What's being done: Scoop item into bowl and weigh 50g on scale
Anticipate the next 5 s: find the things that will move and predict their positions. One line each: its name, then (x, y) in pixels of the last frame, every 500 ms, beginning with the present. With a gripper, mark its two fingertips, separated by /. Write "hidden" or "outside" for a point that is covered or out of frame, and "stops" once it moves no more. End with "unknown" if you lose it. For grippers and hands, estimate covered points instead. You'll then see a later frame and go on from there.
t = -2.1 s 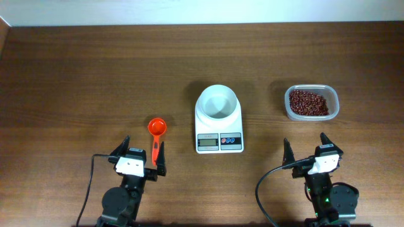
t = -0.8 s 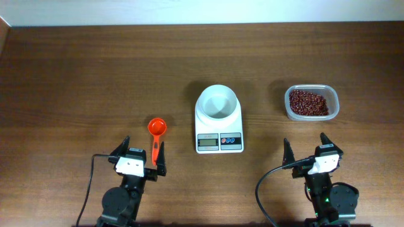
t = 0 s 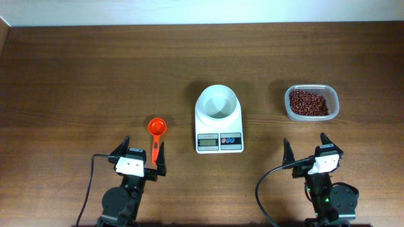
robot's left gripper: (130, 137)/(163, 142) (129, 137)/(163, 143) (128, 137)/(162, 142) (121, 136)/(157, 141) (113, 121)/(152, 129) (159, 130)/(159, 130) (163, 126)/(163, 126) (163, 126)/(163, 126) (162, 111)/(162, 111) (144, 133)/(169, 134) (145, 118)/(170, 118)

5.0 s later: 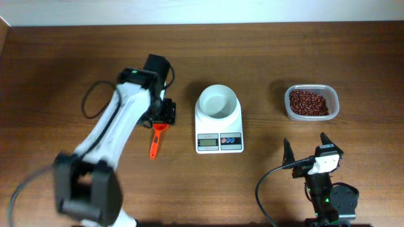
orange measuring scoop: (158, 131) (158, 131) (158, 131) (158, 131) (159, 130) (159, 130) (159, 129) (160, 130) (159, 130) (158, 125) (157, 120)
robot's left gripper: (145, 121)/(170, 121) (151, 140)/(166, 140) (154, 135)/(163, 135) (151, 134)/(163, 134) (150, 135)/(164, 135) (153, 135)/(163, 135) (154, 135)/(163, 136) (155, 134)/(164, 135) (157, 133)/(162, 133) stops

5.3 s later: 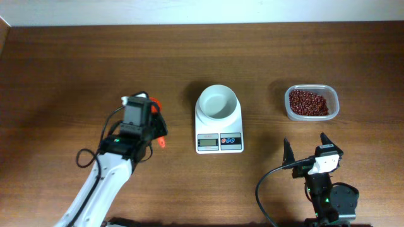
orange measuring scoop: (156, 117) (162, 111) (162, 109) (163, 107) (161, 102) (159, 104) (159, 110) (161, 110) (164, 111) stops
robot's left gripper: (154, 121)/(157, 120) (165, 117)/(167, 115) (161, 112)/(161, 108) (165, 113)/(165, 109) (160, 103)/(160, 100) (159, 107)/(159, 104) (164, 116)/(164, 112) (165, 116)/(164, 112) stops
robot's right gripper: (287, 140)/(321, 134) (287, 140)/(321, 134) (293, 135)/(328, 130) (290, 129)/(327, 118) (257, 86)/(274, 71) (205, 104)/(215, 99) (172, 119)/(185, 114) (162, 121)/(177, 116) (157, 123)/(172, 119) (162, 121)/(168, 119) (167, 119)/(167, 119)

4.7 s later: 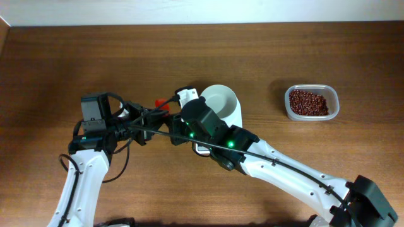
orange measuring scoop: (166, 111) (170, 112) (206, 106) (291, 82) (314, 91) (323, 102) stops
robot's left gripper: (168, 117)/(167, 113) (167, 119)/(167, 110) (157, 118)/(162, 95) (146, 112)/(163, 99) (144, 113)/(162, 100) (144, 113)/(163, 100) (144, 113)/(162, 100) (144, 114)/(162, 100) (144, 114)/(162, 100) (144, 114)/(162, 100) (154, 115)/(154, 115)
robot's right gripper: (165, 120)/(167, 119) (168, 119)/(168, 119) (191, 103)/(191, 103) (294, 82)/(294, 82) (324, 87)/(324, 87) (324, 100)/(324, 100) (324, 97)/(325, 97) (319, 96)/(329, 97) (317, 100)/(326, 101) (321, 99)/(324, 99) (322, 99)/(323, 99)

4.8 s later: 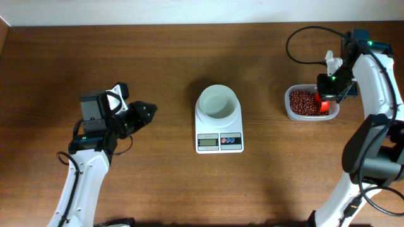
robot's left gripper: (150, 111)/(155, 107) (181, 119)/(181, 119) (227, 130)/(227, 130) (226, 136)/(226, 136) (227, 136)/(227, 136) (226, 138)/(226, 138) (227, 139)/(227, 139) (227, 140)/(227, 140) (225, 140)/(225, 140) (226, 139)/(226, 139) (223, 142)/(223, 142)
robot's right gripper: (322, 99)/(323, 99) (322, 99)/(323, 99) (322, 99)/(323, 99) (321, 99)/(325, 99) (320, 99)/(326, 99) (319, 99)/(327, 99) (309, 98)/(338, 99) stops

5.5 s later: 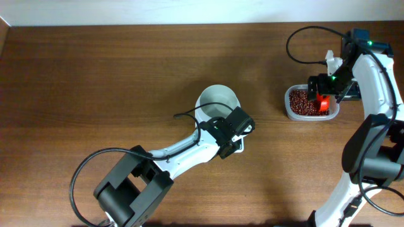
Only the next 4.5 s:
robot's left gripper: (224, 138)/(224, 138) (223, 140)/(223, 140) (225, 141)/(225, 141) (226, 139)/(226, 139) (225, 141)/(225, 141) (225, 129)/(225, 129) (135, 72)/(135, 72) (132, 75)/(132, 75) (214, 116)/(214, 116) (229, 138)/(229, 138)

